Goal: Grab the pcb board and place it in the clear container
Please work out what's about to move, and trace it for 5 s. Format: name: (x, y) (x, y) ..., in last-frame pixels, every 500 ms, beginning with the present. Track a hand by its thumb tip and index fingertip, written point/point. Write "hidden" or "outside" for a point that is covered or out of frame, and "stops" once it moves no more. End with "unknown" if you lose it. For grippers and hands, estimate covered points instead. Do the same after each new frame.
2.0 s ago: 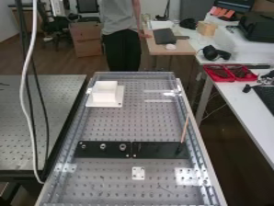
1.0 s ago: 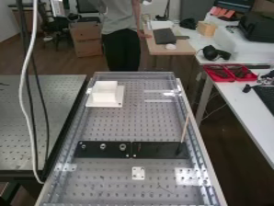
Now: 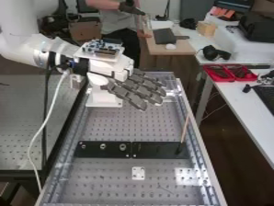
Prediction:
five-fingered robot hand: (121, 97)/(144, 109) (125, 126)/(144, 140) (129, 146)/(145, 161) (131, 153)/(149, 169) (134, 156)/(153, 174) (136, 153)/(158, 166) (138, 152)/(160, 164) (137, 154)/(159, 168) (138, 154)/(160, 169) (140, 152)/(162, 167) (140, 152)/(164, 166)
human hand in black glove on the left: (137, 12)/(145, 14) (138, 20)/(146, 21) (140, 26)/(148, 28) (141, 29)/(150, 31) (142, 30)/(151, 32) (142, 30)/(151, 32) (142, 31)/(150, 33) (142, 33)/(150, 35) (143, 33)/(151, 35) (143, 32)/(151, 35) (144, 27)/(152, 28)

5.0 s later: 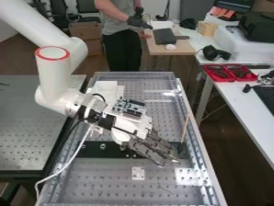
five-fingered robot hand: (140, 152)/(164, 166) (142, 120)/(170, 128) (145, 75)/(177, 70) (150, 81)/(178, 78) (156, 86)/(178, 85) (158, 88)/(178, 90) (158, 88)/(178, 92) (159, 89)/(177, 92) (157, 84)/(176, 86) (154, 77)/(175, 79) (132, 66)/(157, 70)
human hand in black glove on the left: (144, 27)/(152, 28) (144, 13)/(152, 13) (145, 6)/(154, 5) (146, 13)/(155, 12) (148, 20)/(156, 20) (149, 21)/(157, 21) (148, 21)/(156, 21) (149, 19)/(157, 18) (145, 14)/(154, 13) (141, 8)/(149, 7) outside
bare human hand on the right: (142, 38)/(152, 36) (142, 38)/(152, 36) (142, 38)/(152, 36) (142, 38)/(152, 36) (142, 38)/(152, 36) (142, 38)/(152, 36) (142, 38)/(152, 36) (142, 38)/(152, 36) (147, 38)/(157, 36) (153, 37)/(163, 35) (155, 39)/(164, 36)

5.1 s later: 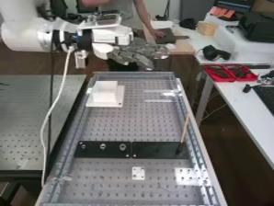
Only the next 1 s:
five-fingered robot hand: (127, 64)/(152, 69) (124, 63)/(147, 67) (122, 59)/(145, 63)

